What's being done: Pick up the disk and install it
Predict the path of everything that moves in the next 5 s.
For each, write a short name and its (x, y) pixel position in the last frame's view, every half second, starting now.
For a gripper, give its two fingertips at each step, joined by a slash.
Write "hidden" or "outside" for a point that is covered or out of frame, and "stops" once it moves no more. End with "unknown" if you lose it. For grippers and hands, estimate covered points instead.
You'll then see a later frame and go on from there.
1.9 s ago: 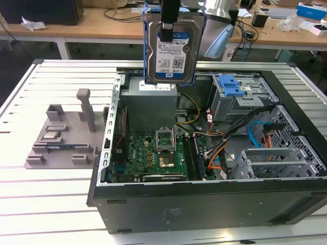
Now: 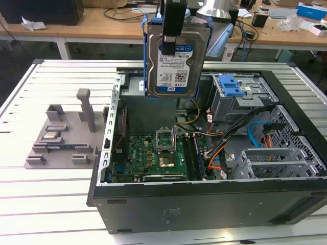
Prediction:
hard disk in blue caddy: (175, 59) (176, 63) (177, 67) (178, 71) (179, 75) (180, 78) (181, 82) (181, 85) (182, 89) (183, 94) (184, 98)
gripper: (170, 47)/(171, 55) (171, 51)/(172, 59) (172, 55)/(173, 63) (172, 59)/(174, 67) (173, 61)/(174, 70) (174, 65)/(175, 74) (174, 69)/(176, 78) (175, 72)/(177, 82) (176, 75)/(177, 86) (176, 79)/(178, 90) (177, 83)/(179, 94)

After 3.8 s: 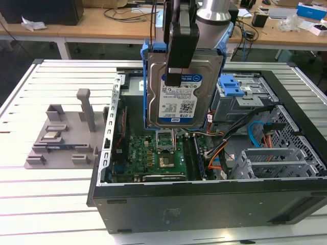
hard disk in blue caddy: (182, 87) (183, 92) (184, 96) (185, 101) (188, 104) (195, 104) (203, 104) (210, 104) (216, 104) (223, 105) (230, 105)
gripper: (175, 74)/(177, 84) (176, 77)/(178, 88) (177, 82)/(179, 92) (178, 87)/(180, 99) (181, 90)/(183, 102) (188, 90)/(191, 102) (194, 90)/(197, 102) (202, 90)/(206, 102) (209, 90)/(213, 102) (214, 90)/(218, 102) (221, 90)/(225, 102)

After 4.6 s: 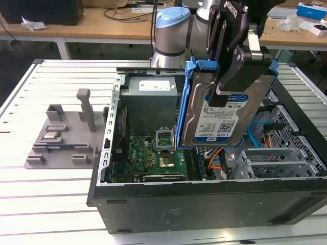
hard disk in blue caddy: (225, 105) (231, 105) (238, 105) (244, 105) (251, 105) (258, 105) (264, 105) (271, 106) (278, 106) (283, 106) (290, 106)
gripper: (215, 90)/(219, 102) (222, 90)/(227, 102) (228, 90)/(233, 102) (232, 90)/(237, 102) (239, 91)/(244, 102) (244, 91)/(250, 102) (252, 91)/(258, 103) (260, 91)/(267, 103) (265, 91)/(272, 103) (271, 91)/(278, 103) (277, 91)/(285, 103)

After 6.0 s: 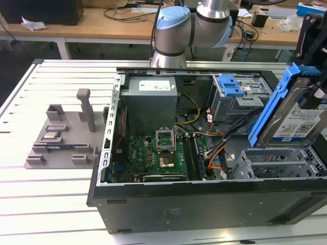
hard disk in blue caddy: (308, 107) (311, 107) (312, 107) (312, 107) (312, 107) (310, 111) (307, 117) (304, 123) (301, 126) (298, 130) (294, 135)
gripper: (294, 92)/(303, 103) (299, 92)/(308, 103) (299, 92)/(308, 103) (299, 92)/(308, 103) (299, 92)/(308, 103) (297, 94)/(306, 106) (295, 100)/(303, 111) (292, 106)/(300, 118) (290, 110)/(297, 122) (286, 116)/(293, 128) (282, 121)/(289, 133)

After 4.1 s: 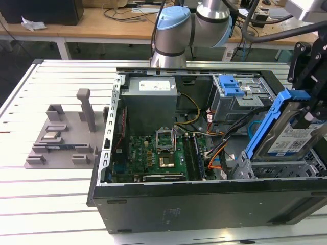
hard disk in blue caddy: (301, 127) (297, 131) (294, 136) (290, 141) (287, 145) (273, 163) (267, 170) stops
gripper: (289, 111)/(297, 122) (285, 117)/(292, 129) (282, 122)/(289, 134) (279, 126)/(286, 138) (277, 130)/(283, 141) (277, 130)/(283, 141) (276, 129)/(284, 143) (279, 134)/(281, 137) (280, 136)/(280, 136) (291, 133)/(291, 134) (293, 128)/(293, 128)

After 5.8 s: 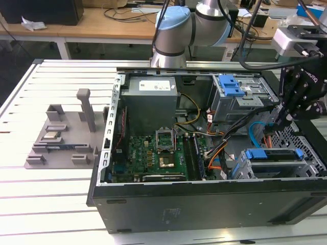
black SATA cable connector: (274, 127) (274, 127) (274, 128) (274, 128) (275, 134) (277, 140) (279, 147) (280, 152) stops
gripper: (282, 121)/(282, 121) (279, 119)/(283, 126) (277, 121)/(282, 128) (279, 124)/(280, 126) (281, 127)/(282, 129) (286, 136)/(287, 139) (287, 142)/(289, 144) (288, 143)/(290, 145) (287, 143)/(289, 146) (286, 145)/(288, 147) (288, 138)/(291, 143)

